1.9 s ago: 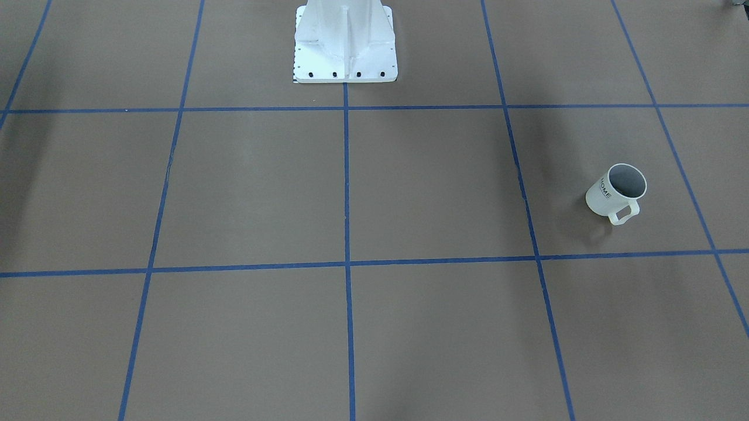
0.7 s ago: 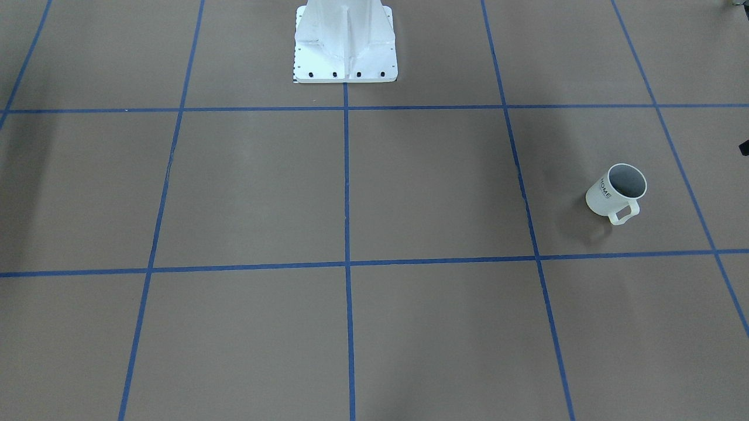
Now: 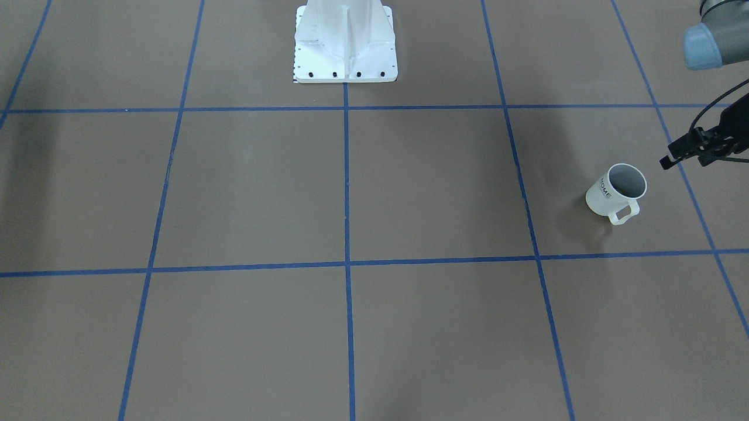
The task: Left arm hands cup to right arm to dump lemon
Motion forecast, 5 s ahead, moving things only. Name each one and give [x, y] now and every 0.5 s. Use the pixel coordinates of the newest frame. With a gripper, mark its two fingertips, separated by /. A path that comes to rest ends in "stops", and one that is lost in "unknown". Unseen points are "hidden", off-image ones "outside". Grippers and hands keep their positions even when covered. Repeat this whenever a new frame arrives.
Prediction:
white mug: [616, 194] [616, 194] [616, 194] [615, 194] [602, 196] [583, 198] [545, 207] [484, 226] [423, 245] [378, 251] [361, 239]
green lemon: hidden hidden hidden hidden hidden hidden hidden hidden hidden [373, 252] [356, 238]
robot's left gripper: [703, 163]/[667, 164] [671, 173]/[635, 178] [659, 183]/[624, 188] [643, 187]/[622, 190] [623, 185]/[621, 185] [609, 185]/[607, 185] [561, 204]/[560, 205] [509, 242]/[507, 243] [444, 255]/[443, 257] [396, 232]/[394, 234] [371, 215]/[369, 217]
robot's right gripper: outside outside outside outside outside outside [39, 210]/outside [144, 227]/[83, 261] [205, 207]/[151, 245] [258, 183]/[215, 222] [292, 166]/[253, 204]

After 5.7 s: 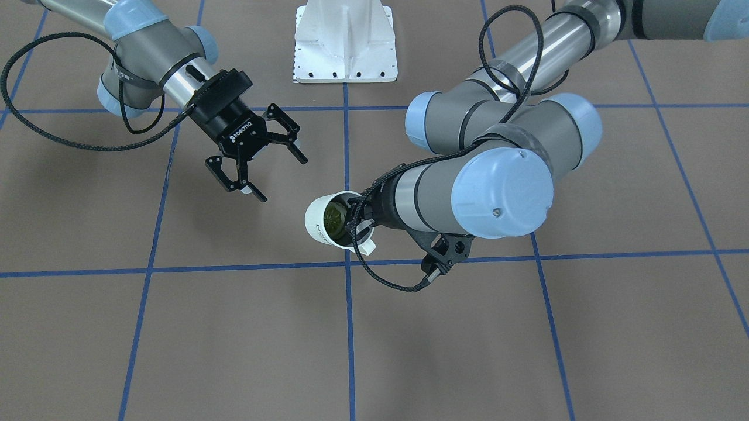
white mug: [337, 221] [324, 210] [311, 200] [305, 195] [301, 191] [298, 188] [297, 188] [296, 187] [292, 188] [288, 190] [247, 203]
green lemon: [334, 219] [321, 209] [308, 199] [302, 194] [297, 190] [294, 187] [293, 187] [292, 186] [288, 188] [284, 191] [244, 203]
robot's left gripper: [351, 199]/[349, 200] [337, 188]/[336, 189] [328, 181]/[326, 183] [322, 177]/[320, 179] [316, 174]/[315, 175] [315, 172]/[313, 174] [314, 171]/[312, 173] [314, 171]/[312, 172] [313, 169]/[309, 172] [328, 160]/[297, 182] [346, 167]/[307, 200]
robot's right gripper: [308, 165]/[270, 201] [308, 174]/[269, 209] [309, 174]/[271, 209] [312, 173]/[275, 208] [317, 174]/[280, 208] [316, 175]/[278, 209] [316, 176]/[278, 210] [316, 177]/[278, 211] [314, 184]/[280, 213] [310, 186]/[276, 215] [290, 191]/[255, 219]

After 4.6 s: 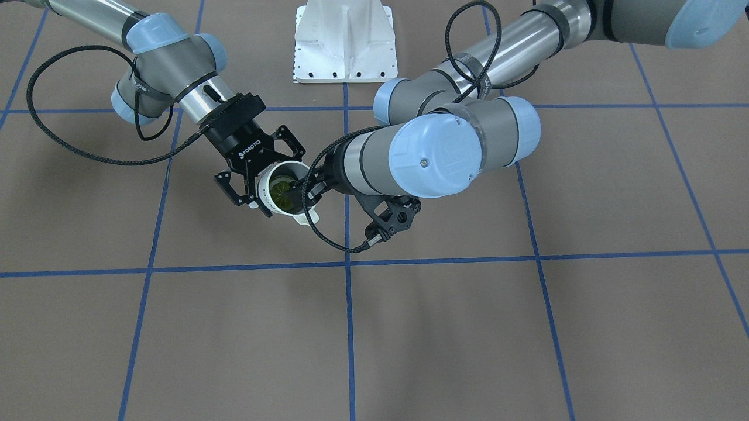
white mug: [287, 191] [239, 206] hidden hidden hidden hidden hidden hidden hidden hidden hidden
green lemon: [283, 192] [236, 205] hidden hidden hidden hidden hidden hidden hidden hidden hidden
robot's left gripper: [332, 158]/[296, 185] [350, 170]/[310, 204] [367, 182]/[328, 218] [376, 188]/[338, 224] [378, 189]/[341, 226] [380, 190]/[342, 226] [380, 187]/[341, 224] [380, 187]/[340, 224] [379, 189]/[340, 226] [376, 188]/[334, 225] [369, 186]/[325, 224]
robot's right gripper: [308, 186]/[274, 215] [283, 194]/[248, 221] [162, 224]/[114, 244] [3, 214]/outside outside outside outside outside outside outside outside

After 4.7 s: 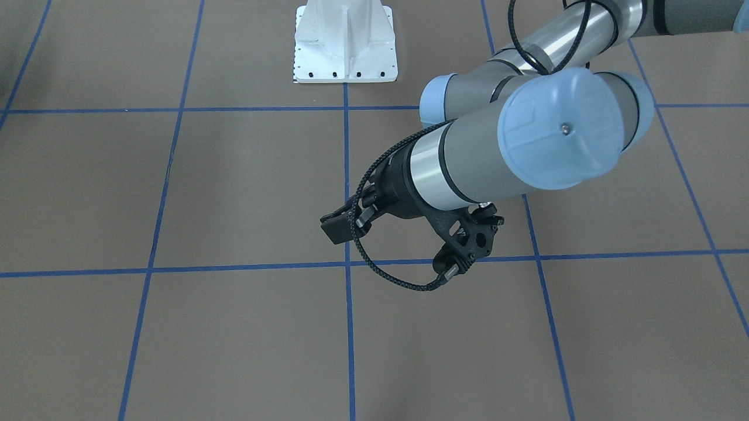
robot's left gripper: [372, 187]/[330, 224] [369, 187]/[324, 225] [372, 191]/[326, 229] [365, 190]/[317, 227] [360, 187]/[311, 225] [360, 187]/[311, 225] [360, 188]/[311, 225] [361, 189]/[312, 226] [363, 194]/[314, 231] [368, 206]/[321, 241] [384, 219]/[338, 251]

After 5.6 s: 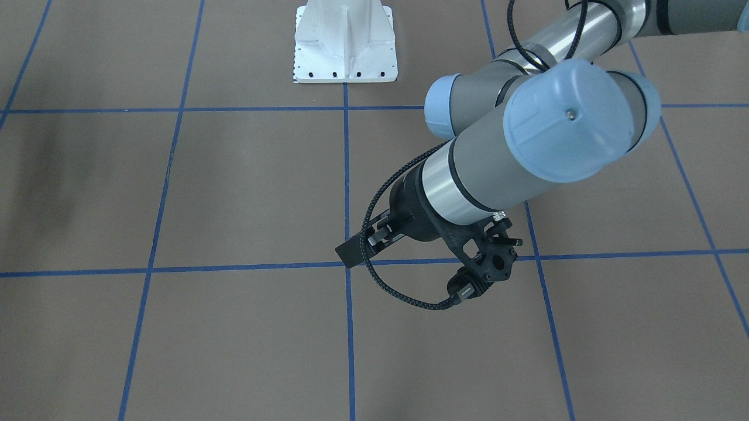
white mug: hidden [6, 277] [54, 261] [135, 230] [216, 199] [248, 188] [271, 180] [293, 172] stops
robot's left gripper: [391, 224]/[345, 255] [389, 223]/[343, 253] [387, 222]/[341, 252] [374, 213]/[326, 241] [350, 197]/[299, 221] [365, 184]/[314, 205] [391, 184]/[345, 202] [383, 178]/[336, 195] [368, 168]/[321, 183] [355, 157]/[308, 170] [347, 156]/[308, 167]
robot's right gripper: outside outside [98, 258]/[28, 270] [171, 231]/[109, 242] [238, 206]/[185, 219] [275, 190]/[226, 205] [307, 181]/[263, 195] [313, 179]/[268, 193] stops

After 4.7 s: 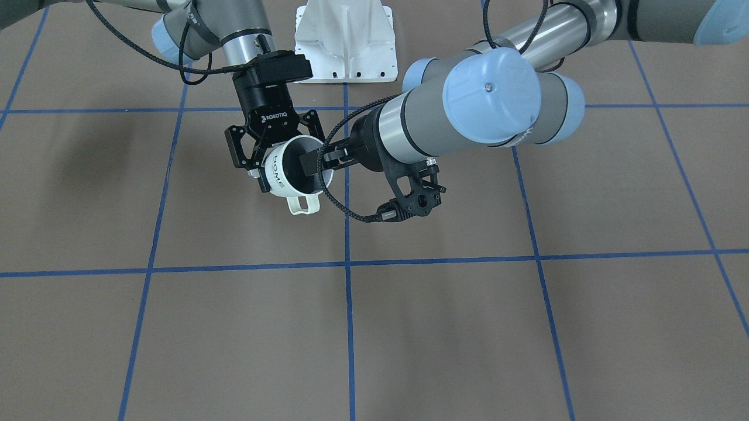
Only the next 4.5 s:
white mug: [298, 171] [298, 171] [298, 171] [297, 171] [297, 170] [297, 169] [296, 168] [304, 177] [329, 200] [367, 230]
robot's left gripper: [352, 156]/[306, 168] [341, 157]/[310, 165] [337, 158]/[312, 164] [331, 157]/[312, 162] [327, 156]/[310, 160] [325, 157]/[311, 160] [320, 159]/[317, 159] [322, 160]/[319, 161] [343, 181]/[341, 182] [387, 211]/[384, 212]
robot's right gripper: [314, 179]/[269, 193] [314, 179]/[269, 193] [314, 179]/[269, 193] [313, 179]/[268, 193] [313, 179]/[268, 193] [313, 179]/[268, 193] [314, 177]/[265, 192] [312, 177]/[262, 193] [310, 178]/[260, 193] [294, 189]/[243, 203]

